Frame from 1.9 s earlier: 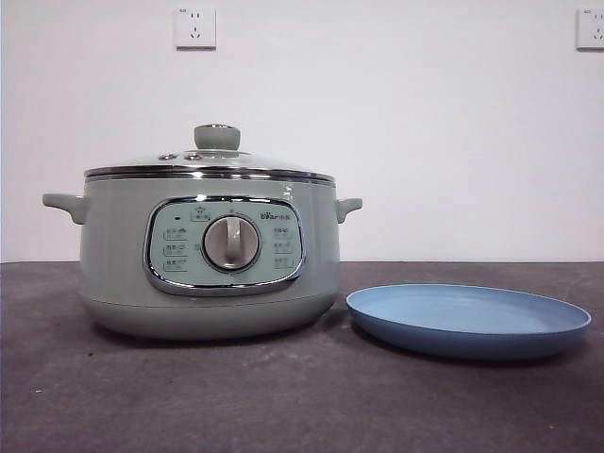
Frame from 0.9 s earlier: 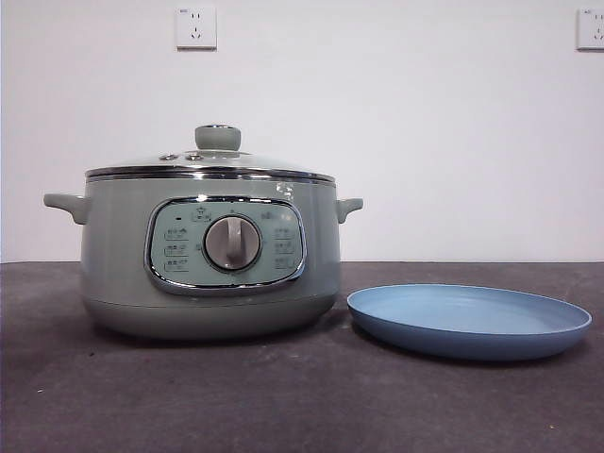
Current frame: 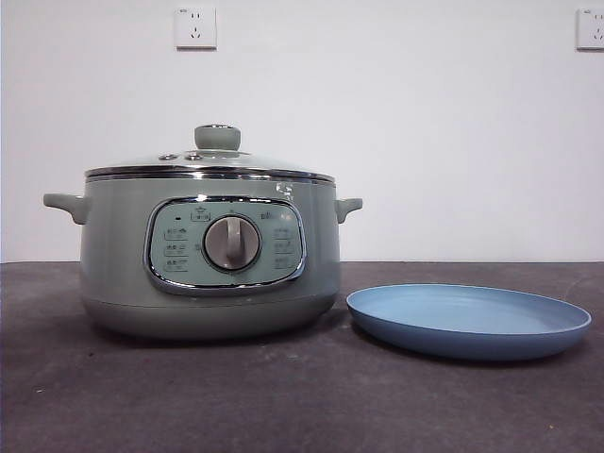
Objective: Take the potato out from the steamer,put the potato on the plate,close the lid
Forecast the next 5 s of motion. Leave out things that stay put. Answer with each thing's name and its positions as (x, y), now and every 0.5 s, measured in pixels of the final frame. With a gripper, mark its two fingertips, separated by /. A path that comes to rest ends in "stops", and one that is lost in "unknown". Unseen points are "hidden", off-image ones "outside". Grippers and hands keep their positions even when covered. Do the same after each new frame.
glass lid with knob: (211, 159) (211, 159) (211, 159) (211, 159) (211, 159) (211, 159) (204, 136) (196, 109) hidden hidden hidden
left gripper: outside outside (99, 26)/(142, 0) (167, 83)/(217, 57) (190, 128)/(246, 113) (200, 150)/(249, 144) (199, 120)/(237, 116) (190, 84)/(229, 80) outside outside outside
right gripper: outside outside outside outside outside outside outside outside (368, 0)/(415, 37) (220, 58)/(296, 100) (186, 182)/(274, 199)

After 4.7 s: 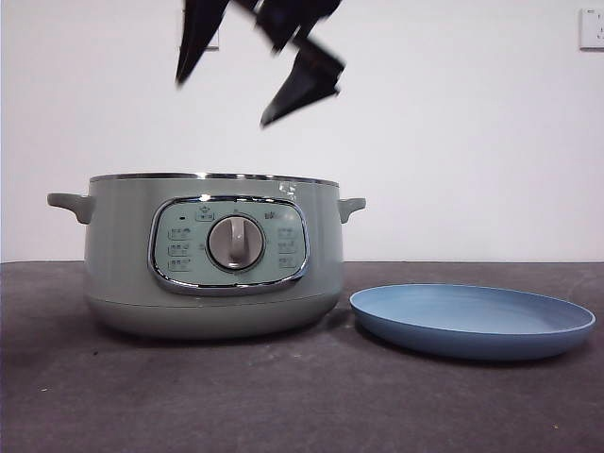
glass lid with knob: hidden hidden hidden hidden hidden hidden hidden hidden hidden (154, 55) (198, 124)
orange-brown potato: hidden hidden hidden (303, 90) (423, 69) (460, 201) (476, 284) (472, 300) stops
right gripper: (178, 84)/(262, 125) (189, 221)/(279, 228) (196, 180)/(269, 183) (266, 81)/(336, 81) (382, 67)/(461, 55) (418, 202)/(494, 185) (434, 282)/(505, 271) (430, 297)/(501, 289) (430, 229)/(512, 233) (450, 120)/(539, 138) (485, 2)/(576, 33)

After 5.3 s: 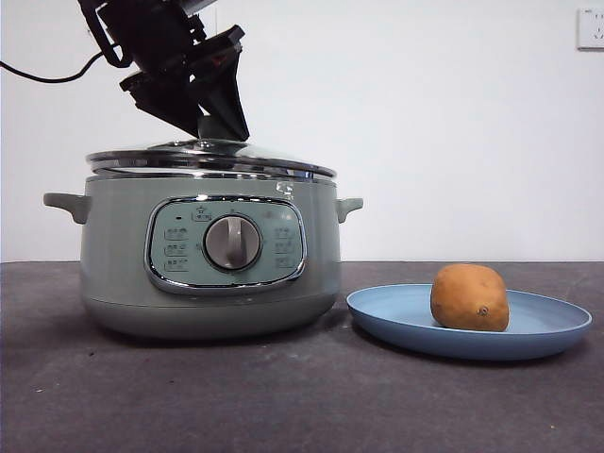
left gripper: (206, 140)/(246, 138) (205, 147)/(245, 145) (195, 109)/(252, 93) outside outside outside outside outside outside outside outside

